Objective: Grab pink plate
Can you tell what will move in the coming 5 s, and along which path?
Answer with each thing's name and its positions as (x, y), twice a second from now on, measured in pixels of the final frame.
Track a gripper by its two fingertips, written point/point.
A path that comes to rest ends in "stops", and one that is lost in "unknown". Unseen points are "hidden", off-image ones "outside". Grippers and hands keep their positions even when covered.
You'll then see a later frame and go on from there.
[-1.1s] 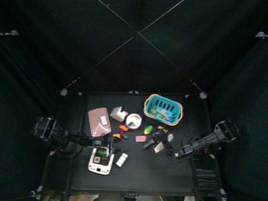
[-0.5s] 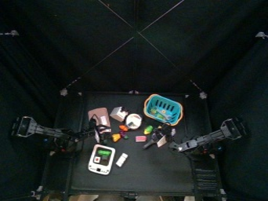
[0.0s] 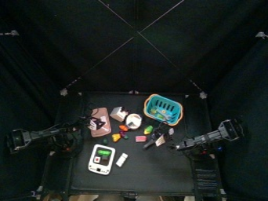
robot's left gripper: (101, 119)/(106, 123) (95, 121)/(101, 123) (88, 121)/(96, 123) (87, 122)/(95, 123) (88, 124)/(96, 124) (89, 125)/(96, 124) (89, 125)/(95, 125) (90, 126)/(94, 125) (91, 125)/(93, 124) stops

